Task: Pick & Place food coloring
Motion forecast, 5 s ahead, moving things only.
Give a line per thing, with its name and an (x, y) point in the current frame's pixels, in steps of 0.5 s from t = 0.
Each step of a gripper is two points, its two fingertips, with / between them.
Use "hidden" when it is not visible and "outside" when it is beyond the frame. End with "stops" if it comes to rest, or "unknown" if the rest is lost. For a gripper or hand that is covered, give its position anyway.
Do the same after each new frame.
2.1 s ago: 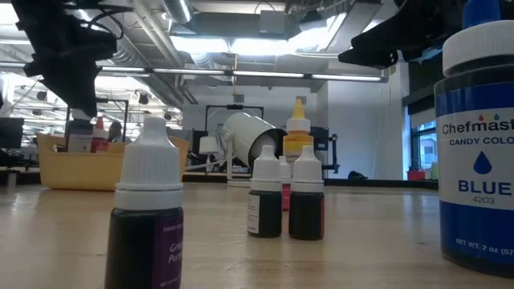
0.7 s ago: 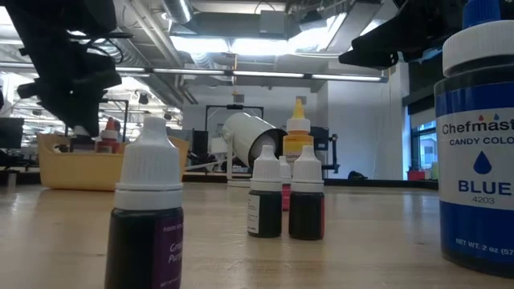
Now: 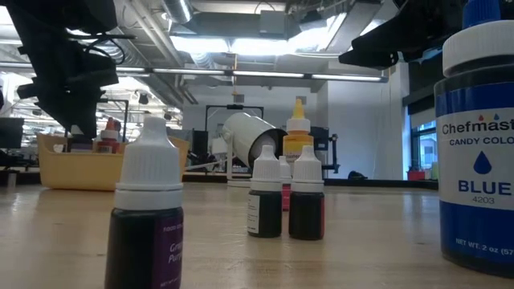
yellow squeeze bottle: (298, 153) (298, 153) (298, 153) (298, 153) (298, 153) (298, 153) (297, 153) (296, 153) (236, 71) (160, 84) (129, 115)
robot's left gripper: (82, 138)/(92, 138) (82, 138)/(94, 138) (116, 103)/(125, 100) (189, 40)/(186, 21) (188, 0)/outside (187, 4)/outside (187, 5)/outside (186, 8)/outside outside outside outside
robot's right gripper: (351, 40)/(339, 55) (351, 40)/(339, 55) (351, 40)/(339, 55) (347, 28)/(336, 48) (305, 41)/(297, 63) (298, 98)/(287, 112) (298, 124)/(292, 129) (296, 123)/(292, 125) (241, 27)/(239, 33) (158, 46)/(157, 52) (134, 103)/(135, 107)

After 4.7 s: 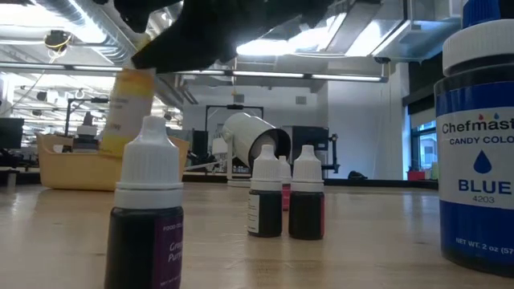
yellow squeeze bottle: (130, 102) (128, 123) (127, 144) (127, 144) (127, 144) (127, 144) (127, 144) (123, 144) (120, 144) (119, 144) (117, 136)
robot's left gripper: outside outside outside outside outside (173, 13)/outside (166, 84)/(151, 66) (158, 114)/(141, 101) (141, 123)/(120, 107) (146, 122)/(126, 107) (142, 119)/(124, 110)
robot's right gripper: (137, 64)/(138, 69) (133, 106)/(134, 111) (137, 113)/(138, 118) (185, 103)/(175, 112) (287, 85)/(283, 93) (304, 76)/(303, 86) (304, 83)/(302, 92) stops

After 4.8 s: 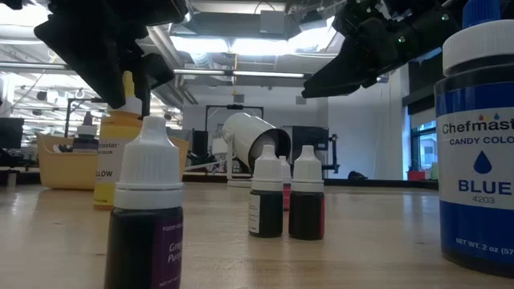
yellow squeeze bottle: (119, 144) (114, 123) (109, 102) (85, 101) (68, 124) (67, 139) (67, 146) (67, 153) stops
robot's left gripper: (144, 120)/(121, 108) (143, 119)/(130, 110) (129, 83)/(122, 73) (95, 82)/(97, 79) (76, 109)/(81, 109) (75, 120)/(82, 120) (68, 131)/(77, 131) (64, 132)/(73, 133) (60, 129)/(68, 129) (67, 114)/(75, 110) (139, 28)/(135, 12)

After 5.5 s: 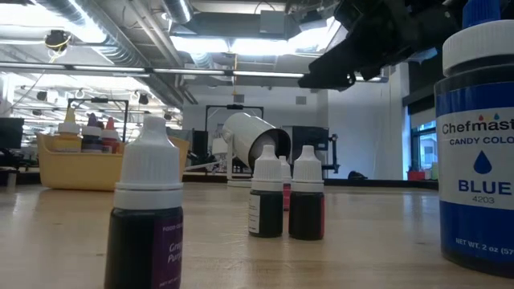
small pink dropper bottle: (283, 184) (283, 184) (283, 184) (283, 184) (283, 184) (283, 184) (277, 177) (235, 126) (194, 75) hidden hidden
robot's right gripper: (308, 65)/(299, 80) (316, 29)/(300, 54) (323, 31)/(305, 58) (323, 33)/(307, 57) (297, 91)/(279, 103) (288, 162)/(273, 163) (284, 169)/(274, 168) (278, 172)/(273, 172) (207, 87)/(206, 89) (175, 85)/(177, 87) (165, 120)/(168, 121)

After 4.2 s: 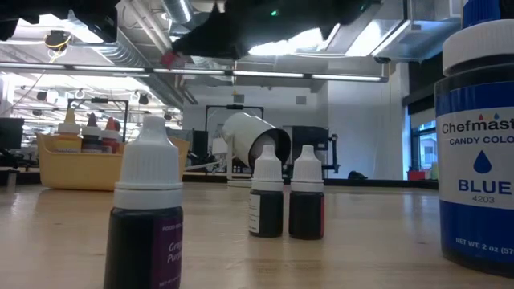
robot's right gripper: (174, 47)/(176, 49) (175, 100)/(177, 101) (162, 125)/(166, 126) (166, 134)/(171, 135) (164, 95)/(165, 97) (269, 79)/(260, 86) outside/(385, 3) (413, 19)/(380, 48) (465, 64)/(422, 88) (470, 115)/(428, 127) (456, 117)/(434, 124)

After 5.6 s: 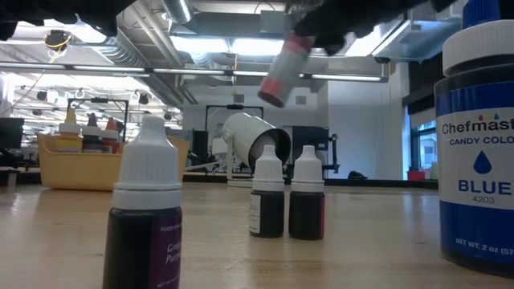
large pink squeeze bottle: (290, 60) (221, 112) (184, 146) (190, 149) stops
robot's left gripper: outside outside outside outside outside outside (185, 1)/outside (218, 39)/(209, 21) (212, 84)/(204, 74) (210, 105)/(203, 98) (205, 130)/(197, 125)
robot's right gripper: (295, 28)/(289, 38) (199, 71)/(198, 77) (181, 118)/(181, 121) (182, 118)/(182, 123) (197, 70)/(193, 85) (356, 53)/(333, 73) (372, 48)/(348, 67) stops

